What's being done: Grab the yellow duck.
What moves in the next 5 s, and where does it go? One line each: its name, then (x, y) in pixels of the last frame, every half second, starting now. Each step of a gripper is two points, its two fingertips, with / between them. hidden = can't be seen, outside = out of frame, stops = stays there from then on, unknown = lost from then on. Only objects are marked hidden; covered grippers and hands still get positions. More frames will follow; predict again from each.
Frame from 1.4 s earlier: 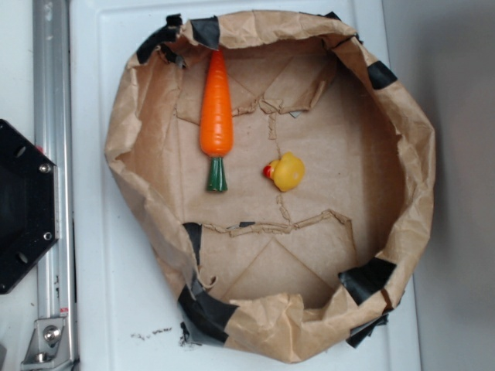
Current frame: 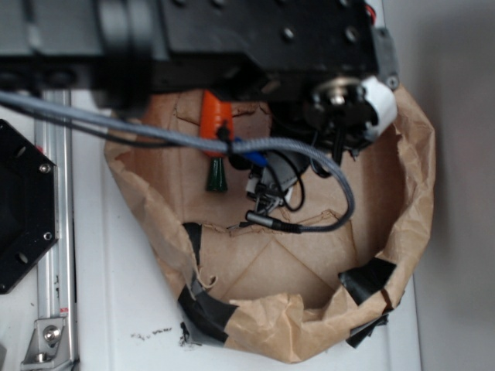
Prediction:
yellow rubber duck: (285, 172) (285, 172) (285, 172) (285, 172) (287, 179) (289, 187) (291, 189) (288, 181) (271, 169) (271, 164) hidden
robot's right gripper: (310, 106)/(288, 183) (312, 118)/(288, 192) (297, 97)/(280, 166) (301, 90)/(290, 159) (307, 95)/(297, 161) (313, 136)/(298, 198) (315, 156)/(295, 217) (326, 176)/(304, 238) (342, 187)/(320, 250) (313, 159)/(294, 223) (286, 157)/(271, 213)

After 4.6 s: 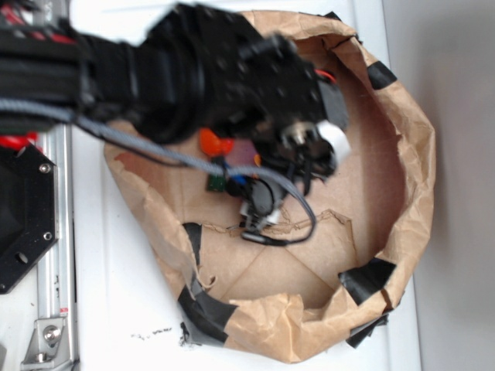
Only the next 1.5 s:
yellow rubber duck: (271, 163) hidden hidden (302, 146)
robot's right gripper: (304, 153)/(285, 217) (286, 161)/(273, 210) (287, 164)/(277, 206) (295, 141)/(288, 195)

